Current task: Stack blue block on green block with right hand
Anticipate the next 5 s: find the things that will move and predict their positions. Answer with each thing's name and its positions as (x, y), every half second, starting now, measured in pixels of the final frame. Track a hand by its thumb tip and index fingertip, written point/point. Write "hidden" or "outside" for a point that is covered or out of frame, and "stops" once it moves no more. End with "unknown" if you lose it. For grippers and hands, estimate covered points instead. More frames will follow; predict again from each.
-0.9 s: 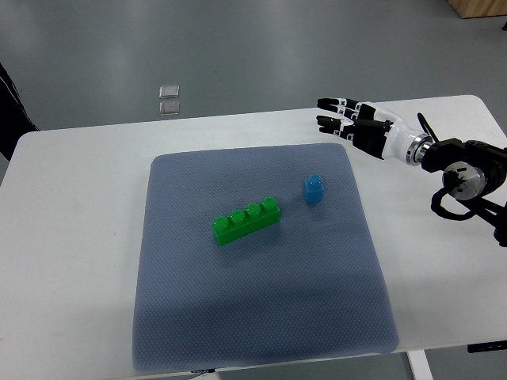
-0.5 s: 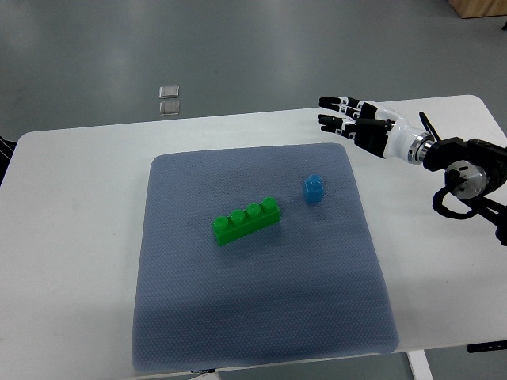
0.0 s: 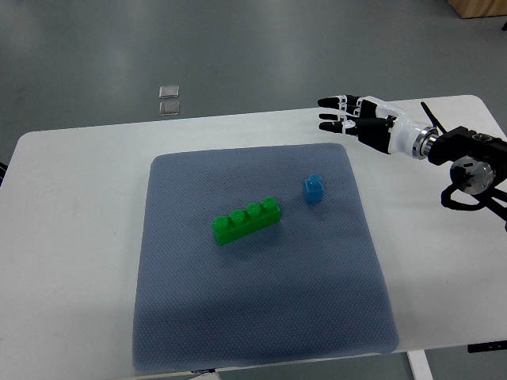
small blue block: (314, 189) (314, 189) (314, 189) (314, 189) (314, 189) (314, 190) (314, 190) (304, 179) (272, 177) (254, 197) (251, 205)
white and black robot hand: (319, 126)/(318, 102) (326, 161)/(314, 133) (324, 188)/(307, 161) (318, 200)/(300, 174) (318, 196)/(301, 178) (318, 196)/(302, 183) (318, 195)/(303, 184) (311, 185)/(293, 174) (279, 182)/(259, 172) (261, 201)/(240, 193) (259, 210)/(237, 202)

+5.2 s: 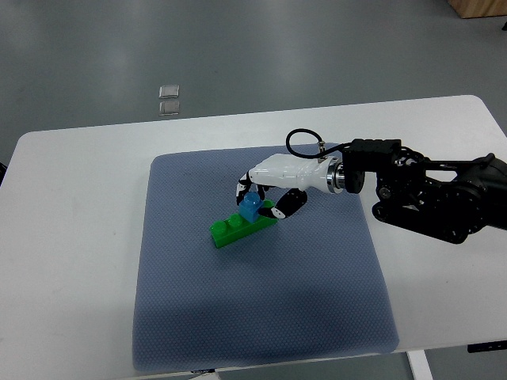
white and black robot hand: (258, 211)/(238, 204) (264, 214)/(243, 207) (262, 214)/(241, 207) (260, 214)/(239, 207) (259, 215)/(239, 209) (260, 218)/(240, 212) (261, 220)/(240, 213) (262, 221)/(240, 212) (263, 222)/(240, 212) (265, 225)/(238, 211) (265, 228)/(235, 209)

